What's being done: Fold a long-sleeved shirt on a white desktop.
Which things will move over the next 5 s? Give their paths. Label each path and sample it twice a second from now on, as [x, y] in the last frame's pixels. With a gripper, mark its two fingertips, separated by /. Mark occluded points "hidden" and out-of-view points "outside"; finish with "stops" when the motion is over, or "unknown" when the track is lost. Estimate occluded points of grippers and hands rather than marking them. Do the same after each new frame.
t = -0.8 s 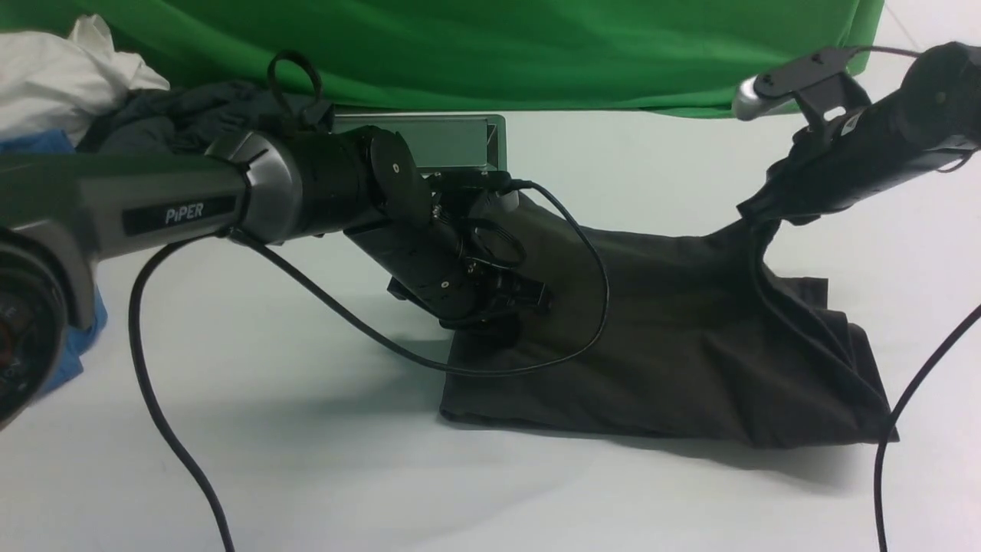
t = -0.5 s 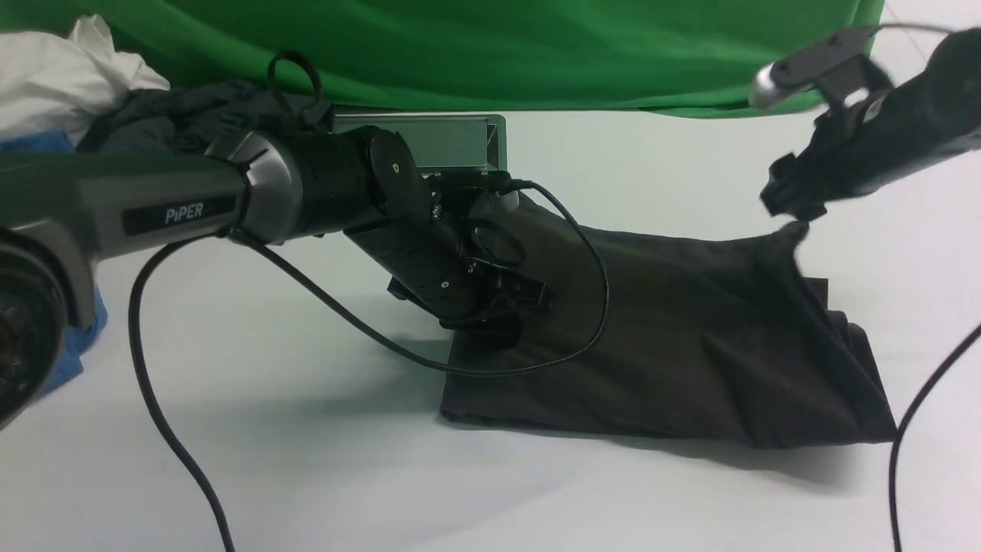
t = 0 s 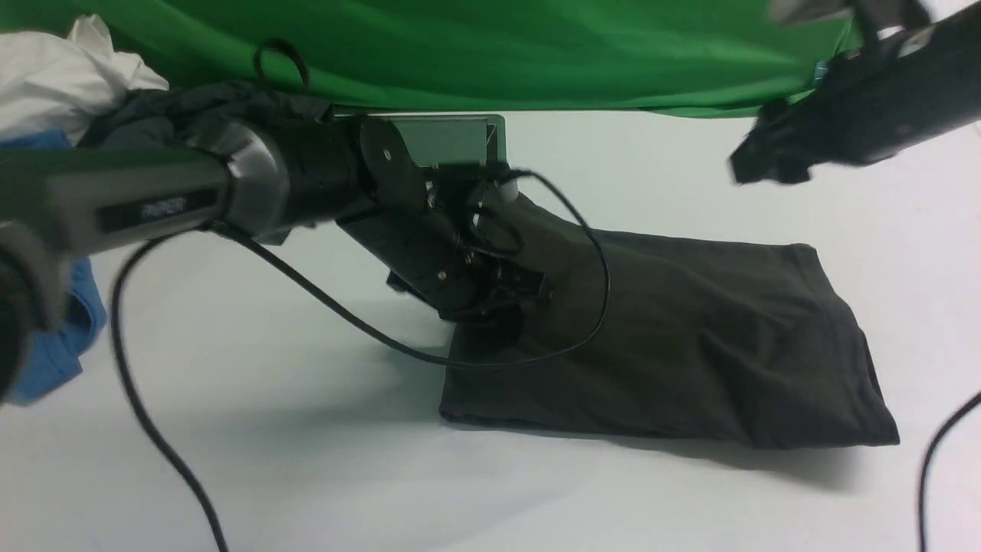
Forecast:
dark folded long-sleeved shirt: [659, 334] [659, 334] [545, 326] [524, 333] stops
robot's left gripper: [517, 327]/[519, 327] [372, 197]/[413, 212] [269, 188]/[328, 208] [114, 143]/[178, 142] [257, 166]/[306, 159] [178, 401]/[224, 412] [181, 542]/[183, 544] [144, 487]/[147, 488] outside [69, 473]/[72, 473] [65, 471]/[69, 471]
robot's right gripper: [734, 170]/[788, 160] [650, 318]/[653, 316] [541, 329]/[544, 326] [520, 352]/[524, 348] [628, 61]/[647, 50] outside outside stops

